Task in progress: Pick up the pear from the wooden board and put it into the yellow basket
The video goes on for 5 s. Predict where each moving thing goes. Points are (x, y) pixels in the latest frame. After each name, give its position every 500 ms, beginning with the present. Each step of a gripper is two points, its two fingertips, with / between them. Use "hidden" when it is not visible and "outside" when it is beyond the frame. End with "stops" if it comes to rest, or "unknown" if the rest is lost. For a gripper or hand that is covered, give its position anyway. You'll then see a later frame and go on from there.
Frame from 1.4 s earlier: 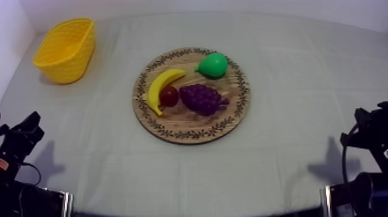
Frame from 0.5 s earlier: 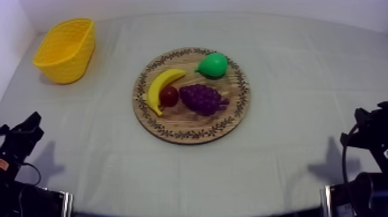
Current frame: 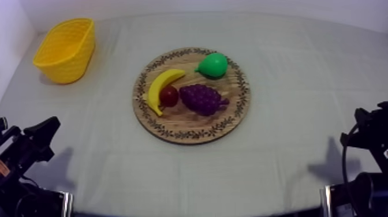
robot's left gripper: (59, 120)/(59, 120) (61, 97)/(61, 97) (69, 40)/(69, 40) (104, 13)/(104, 13) (176, 17)/(176, 17) (217, 30)/(217, 30) (211, 18)/(212, 20) (198, 14)/(204, 37) (195, 16)/(206, 49) (208, 35)/(218, 67) (212, 47)/(222, 76)

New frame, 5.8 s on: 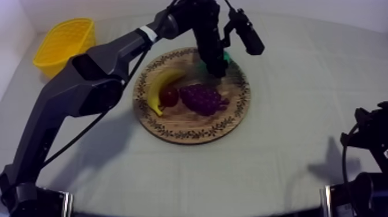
green toy pear: (215, 62) (216, 46) (192, 29) (131, 12) (73, 10) (50, 25) (58, 39) (72, 48) (77, 51) stops
robot's left gripper: (211, 58)/(220, 77) (213, 47)/(223, 68) (196, 24)/(209, 47) (132, 7)/(147, 25) (62, 5)/(78, 15) (46, 31)/(63, 35) (50, 41)/(69, 42) (47, 40)/(73, 41) (48, 19)/(60, 19) (39, 16)/(42, 15) (37, 46)/(37, 46)

